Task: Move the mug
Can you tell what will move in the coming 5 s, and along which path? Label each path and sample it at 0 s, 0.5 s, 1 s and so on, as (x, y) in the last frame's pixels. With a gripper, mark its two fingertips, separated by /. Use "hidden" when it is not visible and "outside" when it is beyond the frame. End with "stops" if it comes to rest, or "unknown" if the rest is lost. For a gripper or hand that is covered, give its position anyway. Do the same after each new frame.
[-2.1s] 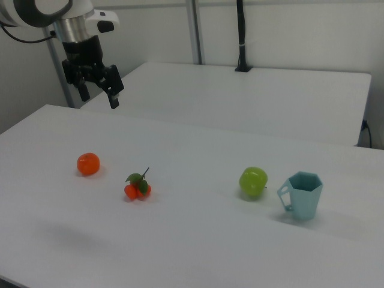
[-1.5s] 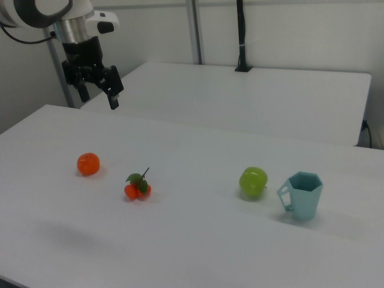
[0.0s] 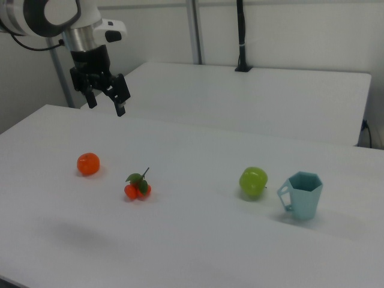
gripper: (121, 115)/(95, 108) (144, 117)/(120, 109) (183, 126)/(163, 114) (216, 141)/(200, 125) (246, 163)/(235, 145) (264, 183)/(257, 167) (275, 196)/(267, 180) (280, 200)/(272, 185) (286, 203)/(278, 187) (288, 204)/(280, 188) (288, 206)/(281, 192)

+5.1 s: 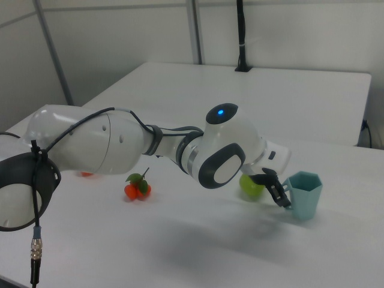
light blue hexagonal mug: (302, 196) (304, 185) (306, 175) (282, 148) (250, 117) (196, 127) (142, 139) (119, 179) (125, 197) (134, 211) (135, 213)
gripper: (288, 205)/(282, 193) (288, 202)/(284, 196) (290, 189)/(287, 183) (280, 156)/(277, 151) (235, 128)/(230, 123) (179, 121)/(173, 119) (130, 147)/(122, 145) (110, 185)/(101, 184) (117, 211)/(108, 209) (128, 222)/(120, 221) (131, 228)/(123, 227)

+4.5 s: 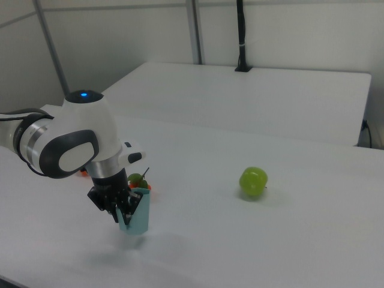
light blue hexagonal mug: (134, 211) (135, 213) (136, 215) (136, 216) (135, 217) stops
gripper: (128, 222)/(120, 221) (131, 228)/(123, 227) (132, 227)/(124, 226) (132, 229)/(124, 228) (131, 230)/(123, 229) (128, 247)/(114, 245) (134, 249)/(108, 244) (134, 245)/(102, 239) (129, 209)/(96, 203) (111, 154)/(77, 145) (86, 106)/(58, 93)

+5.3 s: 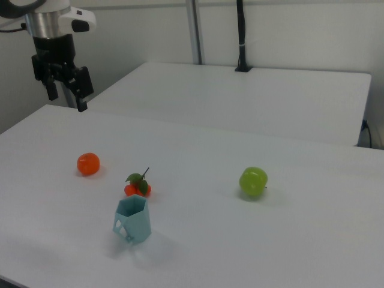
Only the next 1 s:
gripper: (83, 110)/(56, 100) (101, 108)/(75, 100) (109, 109)/(82, 102)

